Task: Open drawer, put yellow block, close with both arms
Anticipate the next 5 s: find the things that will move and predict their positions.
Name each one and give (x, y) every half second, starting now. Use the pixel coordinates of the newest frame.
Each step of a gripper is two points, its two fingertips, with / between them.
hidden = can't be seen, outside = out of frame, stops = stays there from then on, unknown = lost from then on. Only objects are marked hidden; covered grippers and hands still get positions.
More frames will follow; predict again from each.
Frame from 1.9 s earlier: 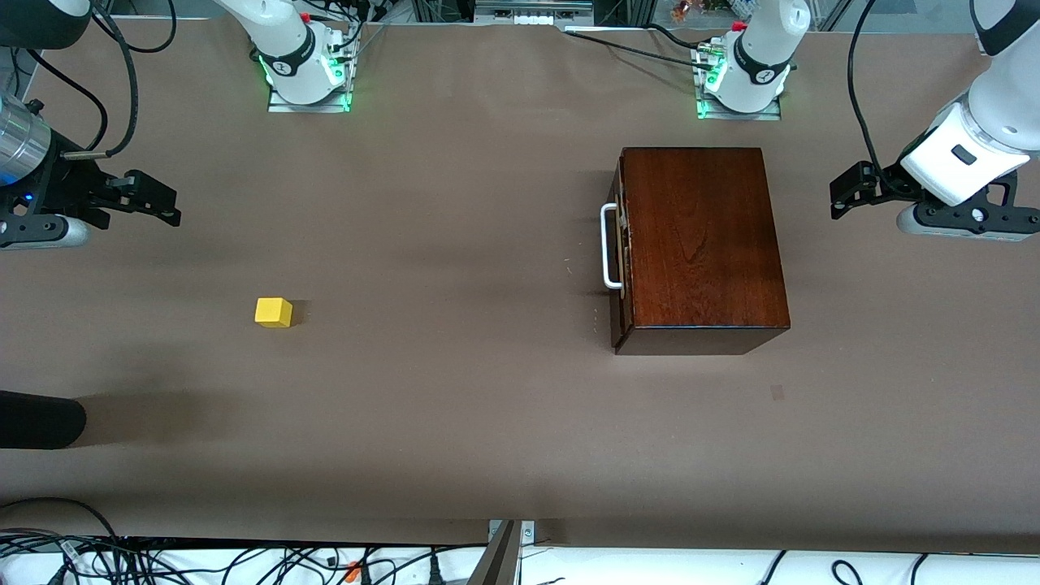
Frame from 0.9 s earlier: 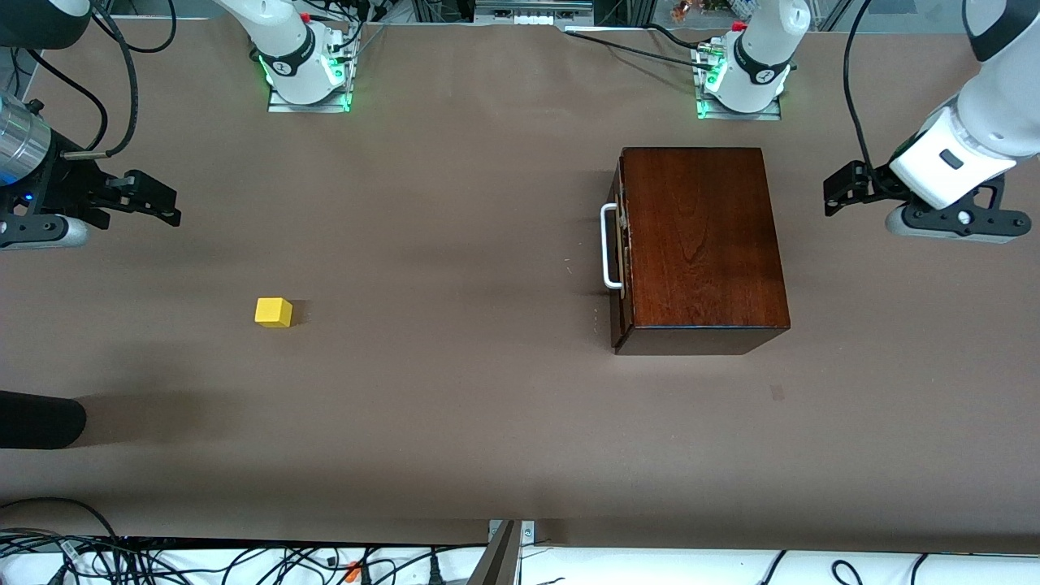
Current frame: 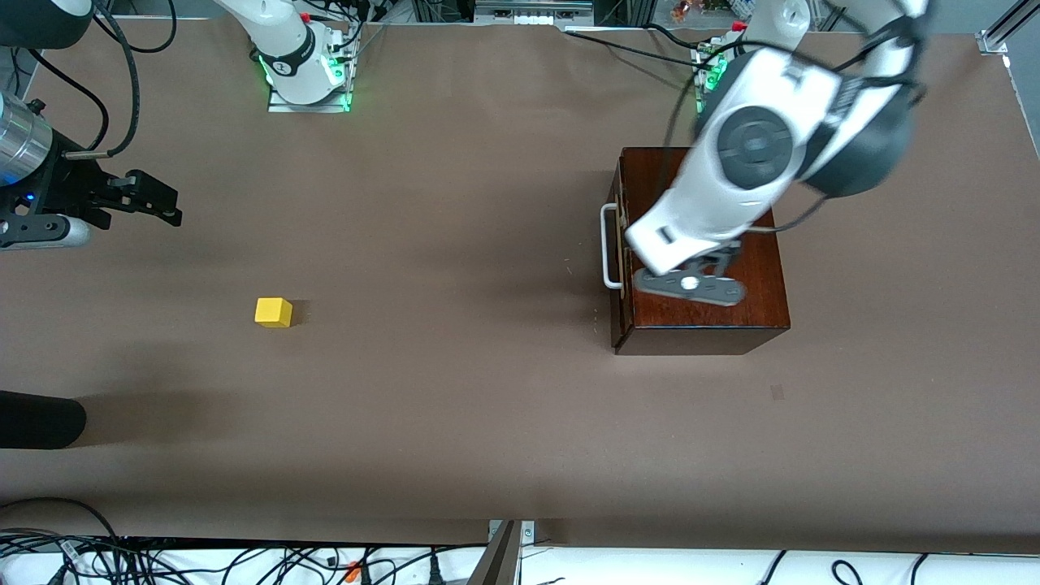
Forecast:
wooden drawer with white handle: (691, 247) (691, 247) (691, 247) (691, 247) (691, 247) (691, 247) (686, 247) (672, 247) (663, 247) (651, 247) (638, 247)
robot's left gripper: (638, 252)/(696, 262) (564, 260)/(615, 261) (560, 263)/(607, 261) (572, 267)/(617, 263) (564, 264)/(607, 258) (563, 266)/(606, 260) (557, 267)/(601, 261) (542, 265)/(586, 260) (534, 264)/(579, 260) (528, 264)/(573, 260) (505, 260)/(550, 259)

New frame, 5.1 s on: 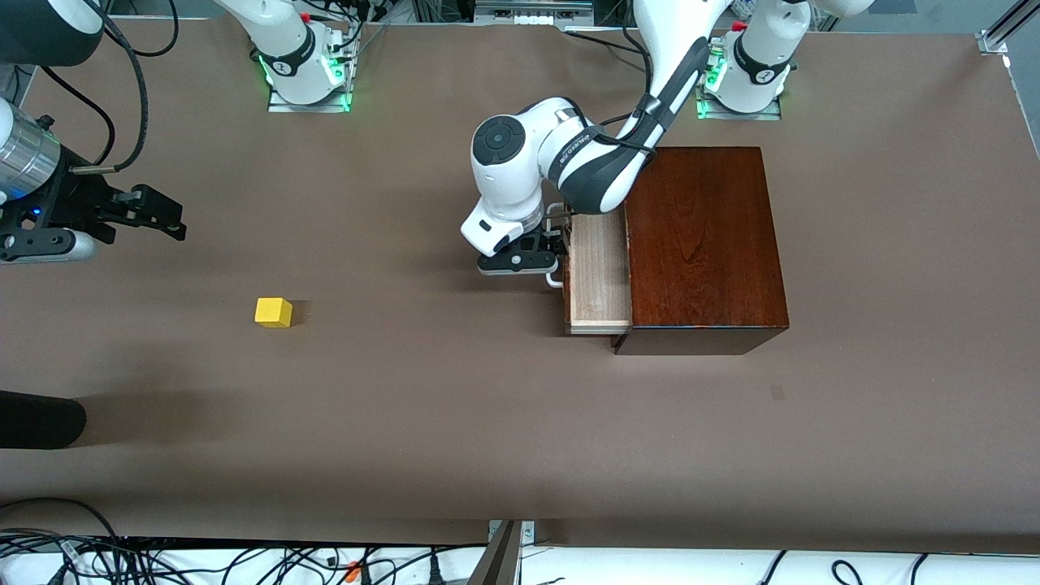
yellow block: (273, 312) (273, 312) (273, 312) (273, 312) (273, 312) (273, 314) (271, 318) (270, 322) (320, 318) (462, 268) (558, 230)
robot's left gripper: (503, 261)/(549, 259) (502, 261)/(548, 259) (497, 257)/(543, 256) (498, 225)/(547, 227) (622, 219)/(684, 225) (782, 208)/(853, 218) (806, 224)/(871, 230) (824, 204)/(889, 207) (835, 206)/(901, 207) stops
robot's right gripper: (115, 236)/(179, 234) (122, 239)/(185, 236) (162, 268)/(219, 266) (203, 301)/(253, 300) (236, 314)/(280, 313) (245, 312)/(286, 311) (257, 311)/(285, 310) (255, 318)/(280, 315) (289, 322)/(315, 310) (442, 281)/(461, 256) (560, 235)/(569, 208)

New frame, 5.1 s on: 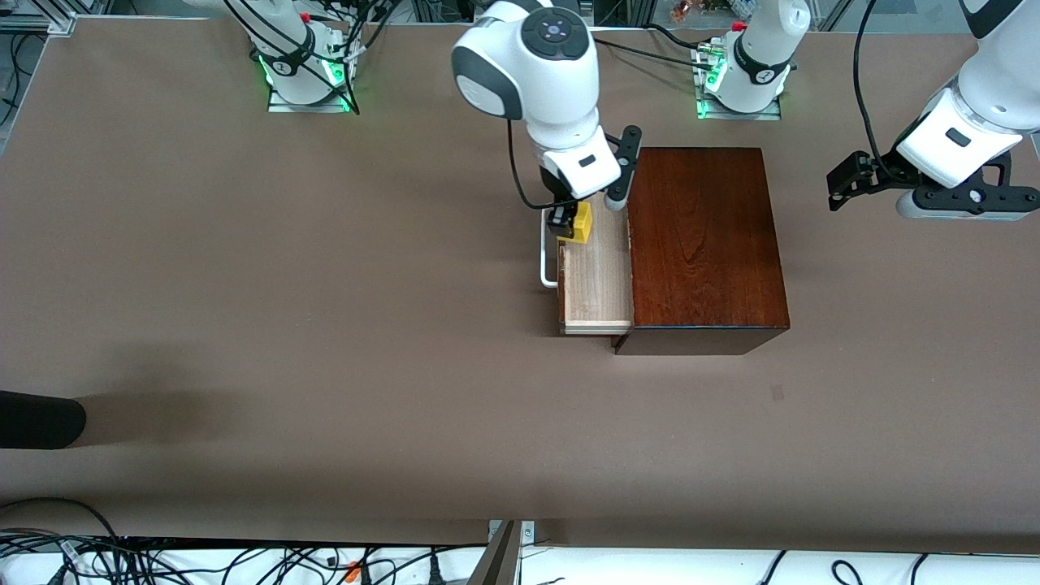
robot's right gripper: (567, 235)/(575, 209) (584, 240)/(589, 216) (590, 242)/(593, 219) (583, 250)/(586, 228) (582, 255)/(585, 225) (548, 266)/(568, 222) (285, 275)/(341, 232) (156, 210)/(221, 189) (128, 197)/(187, 187) (111, 202)/(175, 192) (108, 210)/(173, 201)

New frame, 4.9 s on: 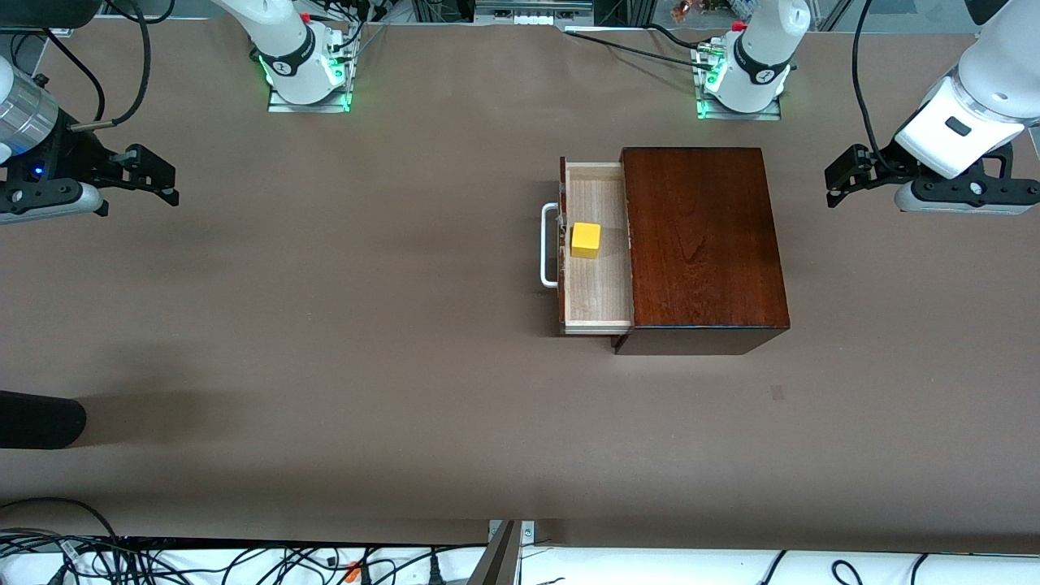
robot's left gripper: (831, 202)/(898, 205) (831, 202)/(898, 205) (831, 202)/(898, 205) (830, 201)/(896, 205) (829, 201)/(896, 205) (829, 201)/(896, 205) (829, 201)/(896, 205) (827, 202)/(893, 205) (750, 193)/(813, 206) (585, 181)/(629, 212) (520, 204)/(541, 248)

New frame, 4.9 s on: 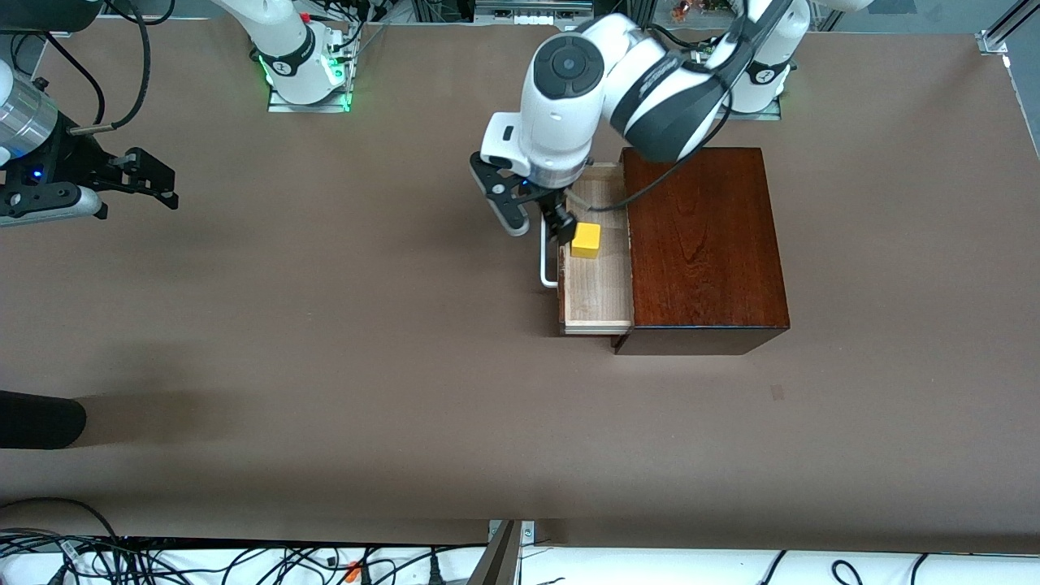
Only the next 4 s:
wooden drawer with white handle: (630, 247) (630, 247) (630, 247) (650, 247) (682, 247) (691, 247) stops
robot's left gripper: (526, 194)/(553, 236) (514, 224)/(513, 255) (521, 250)/(521, 251) (548, 257)/(548, 257) (585, 265)/(585, 266) (601, 272)/(600, 275) (596, 245)/(604, 279) (704, 225)/(751, 269) (810, 237)/(881, 254)

